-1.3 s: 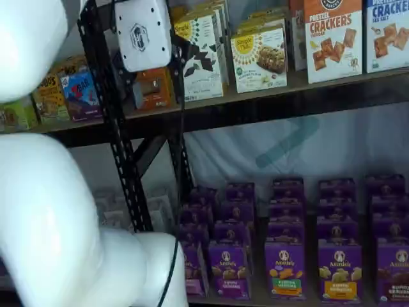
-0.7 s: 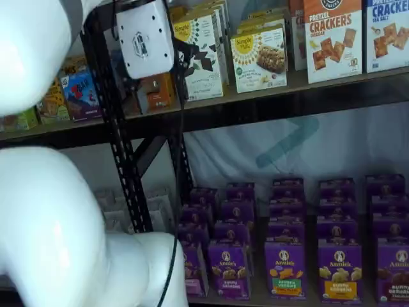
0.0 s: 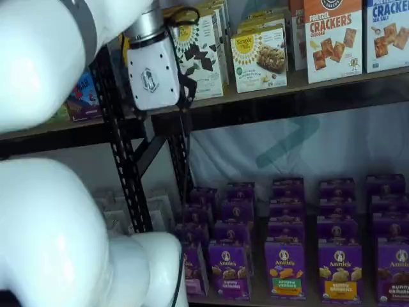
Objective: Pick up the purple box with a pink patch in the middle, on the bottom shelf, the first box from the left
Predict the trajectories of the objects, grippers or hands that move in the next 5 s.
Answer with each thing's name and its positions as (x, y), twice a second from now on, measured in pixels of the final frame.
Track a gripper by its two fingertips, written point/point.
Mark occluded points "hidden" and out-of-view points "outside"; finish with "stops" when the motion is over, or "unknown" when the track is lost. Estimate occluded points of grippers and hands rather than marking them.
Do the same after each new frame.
gripper: (152, 136)/(186, 132) (155, 161)/(188, 159) (159, 179)/(191, 179) (162, 198)/(192, 198) (164, 219)/(192, 220) (165, 236)/(193, 237) (166, 247)/(193, 248) (169, 255)/(195, 256) (169, 259)/(194, 262) (172, 259)/(196, 260) (170, 257)/(193, 258)

